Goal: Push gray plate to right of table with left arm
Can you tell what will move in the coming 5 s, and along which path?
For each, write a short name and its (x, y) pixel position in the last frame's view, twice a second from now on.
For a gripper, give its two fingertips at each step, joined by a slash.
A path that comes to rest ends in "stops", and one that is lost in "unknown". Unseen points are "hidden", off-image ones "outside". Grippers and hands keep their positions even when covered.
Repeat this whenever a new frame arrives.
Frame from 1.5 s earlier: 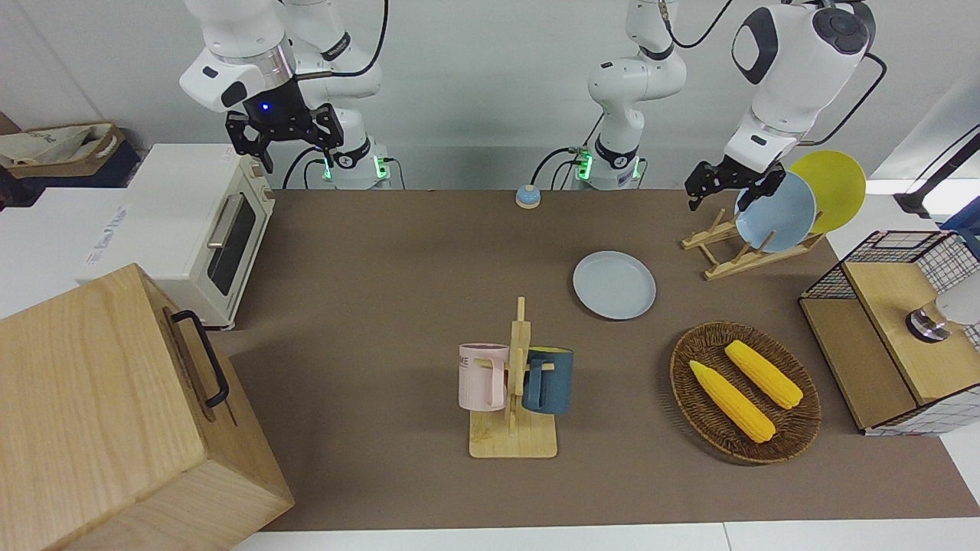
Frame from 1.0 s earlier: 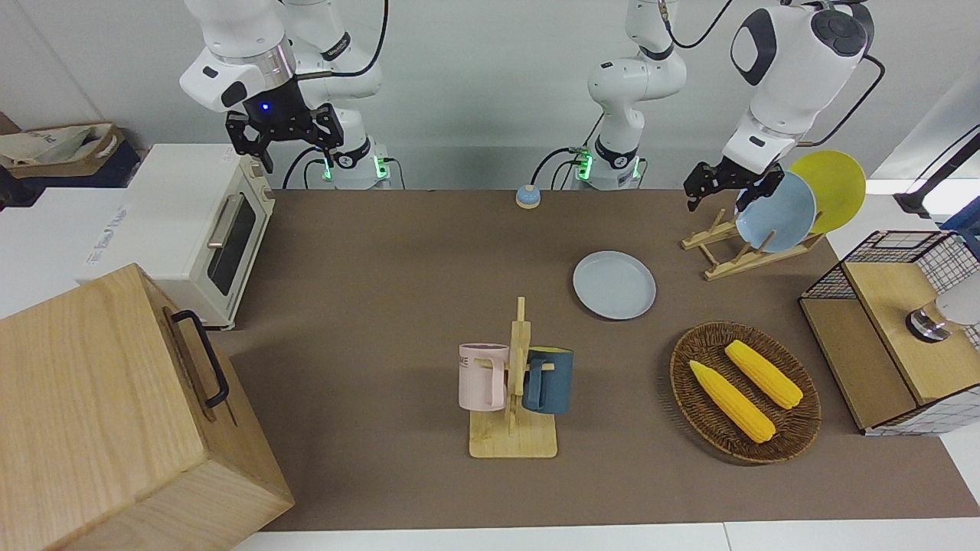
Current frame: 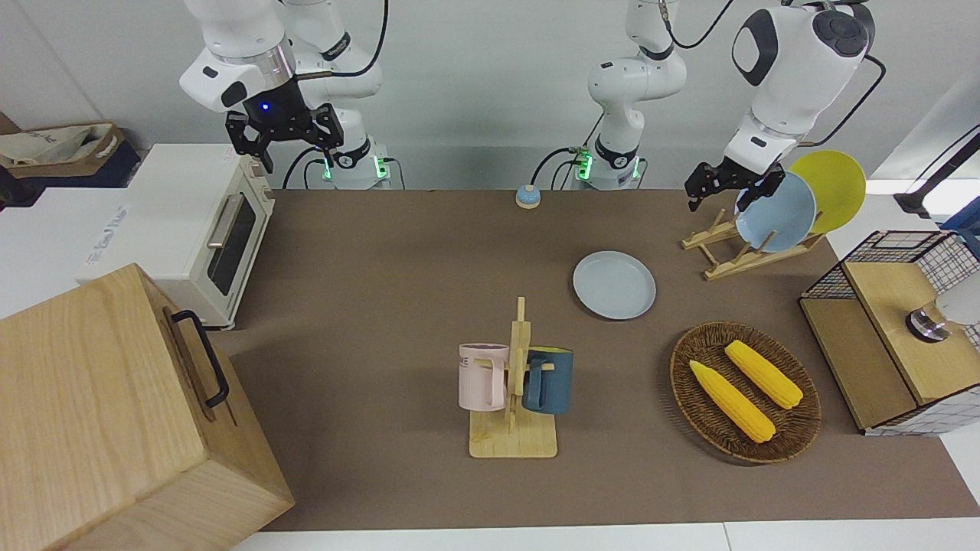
robot's left gripper: (694, 208)/(738, 208) (692, 211)/(736, 210) (682, 225)/(724, 223) (673, 236)/(713, 234) (663, 244)/(702, 242) (656, 251)/(693, 248) (643, 263)/(678, 259) (638, 270)/(672, 267) (633, 276)/(656, 273) (642, 276)/(645, 276) (626, 276)/(627, 275)

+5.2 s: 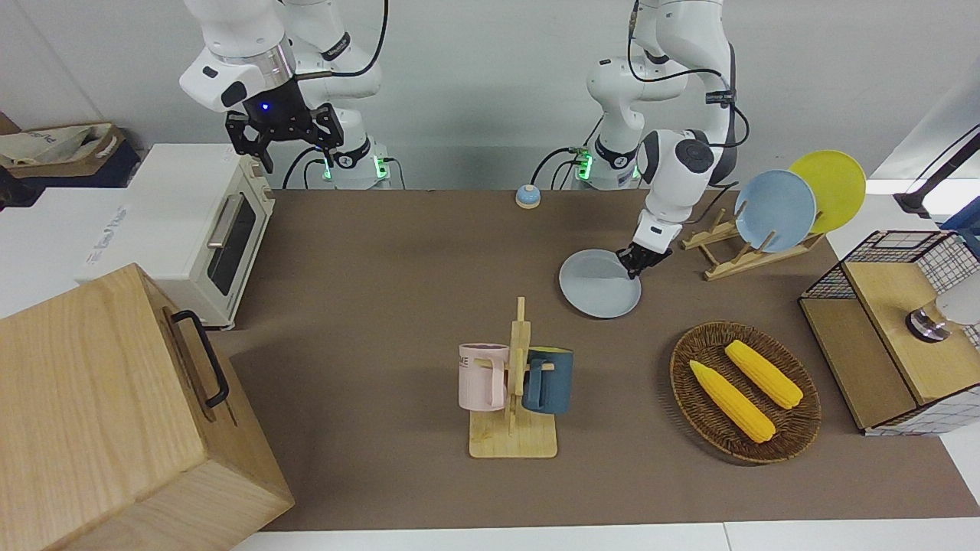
gray plate: (600, 283) (557, 282) (513, 282) (480, 283) (447, 285) (416, 286) (403, 286) (391, 287) (388, 289) stops
robot's left gripper: (612, 274)/(613, 274) (576, 270)/(577, 270) (544, 270)/(546, 269) (507, 269)/(508, 269) (471, 272)/(473, 271) (448, 271)/(449, 271) (433, 272)/(434, 271) (425, 272)/(427, 271) (417, 281)/(436, 271) (431, 292)/(463, 274) (491, 283)/(529, 266)

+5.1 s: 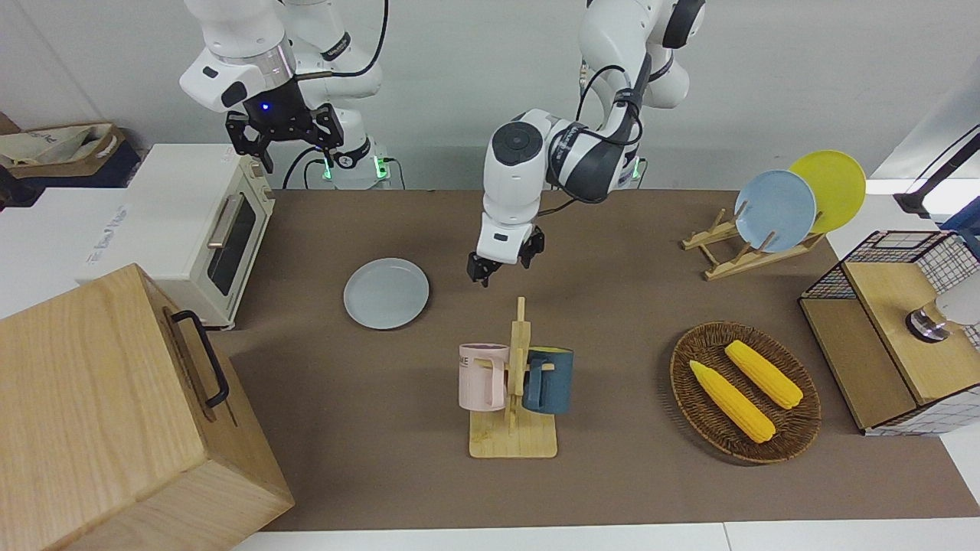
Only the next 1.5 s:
robot's left gripper: (512, 276)/(552, 261) (605, 251)/(652, 245) (696, 228)/(743, 224) (709, 196)/(756, 194)

